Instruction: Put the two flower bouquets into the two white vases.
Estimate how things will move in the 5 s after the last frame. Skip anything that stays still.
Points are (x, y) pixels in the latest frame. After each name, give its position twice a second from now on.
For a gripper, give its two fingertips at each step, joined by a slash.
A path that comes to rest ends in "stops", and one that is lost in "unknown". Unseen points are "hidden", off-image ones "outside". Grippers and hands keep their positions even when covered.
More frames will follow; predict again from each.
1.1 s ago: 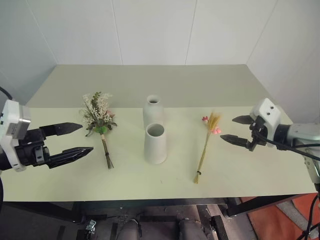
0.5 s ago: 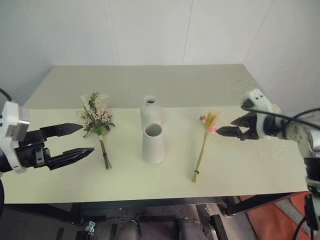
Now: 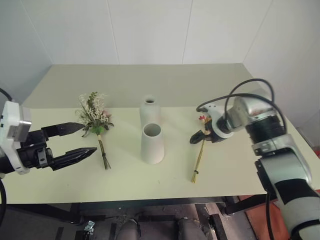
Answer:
yellow wheat bouquet with pink flowers: (203, 142) (199, 124) (193, 46) (162, 18) (155, 32) (151, 47) (154, 75) (159, 75) (161, 74) (162, 74) (164, 74)
white and green bouquet with pink rose: (97, 125) (95, 125) (91, 127) (90, 127) (89, 127) (89, 127) (90, 127) (94, 125) (97, 124) (99, 114) (87, 62)
left gripper: (86, 125)/(98, 148) (86, 125)/(98, 148) (85, 119)/(97, 142) (87, 119)/(98, 142) (86, 119)/(97, 142) (84, 119)/(97, 142) (82, 122)/(97, 141) (82, 131)/(100, 138) (105, 137)/(113, 143) (102, 132)/(106, 133) (94, 93)/(98, 92)
right gripper: (199, 132)/(190, 142) (191, 122)/(195, 131) (189, 66)/(185, 68) (157, 36)/(153, 37) (152, 51)/(147, 52) (149, 64)/(141, 66) (158, 77)/(141, 90) (175, 85)/(167, 104) (192, 96)/(190, 118) (200, 95)/(197, 117) (207, 100)/(205, 121)

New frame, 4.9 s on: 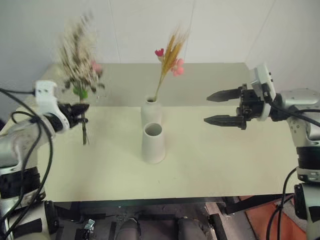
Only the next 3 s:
white and green bouquet with pink rose: (82, 73) (110, 17) (157, 38) (163, 50) (160, 60) (151, 80) (144, 95)
left gripper: (86, 106)/(90, 105) (125, 41)/(130, 41) (162, 73)/(167, 74) (164, 90)/(170, 92) (156, 98)/(161, 103) (134, 112)/(139, 123) (107, 124)/(113, 140)
right gripper: (206, 99)/(203, 119) (210, 106)/(211, 130) (212, 110)/(213, 134) (214, 109)/(213, 133) (215, 109)/(213, 133) (216, 113)/(213, 135) (221, 116)/(216, 137)

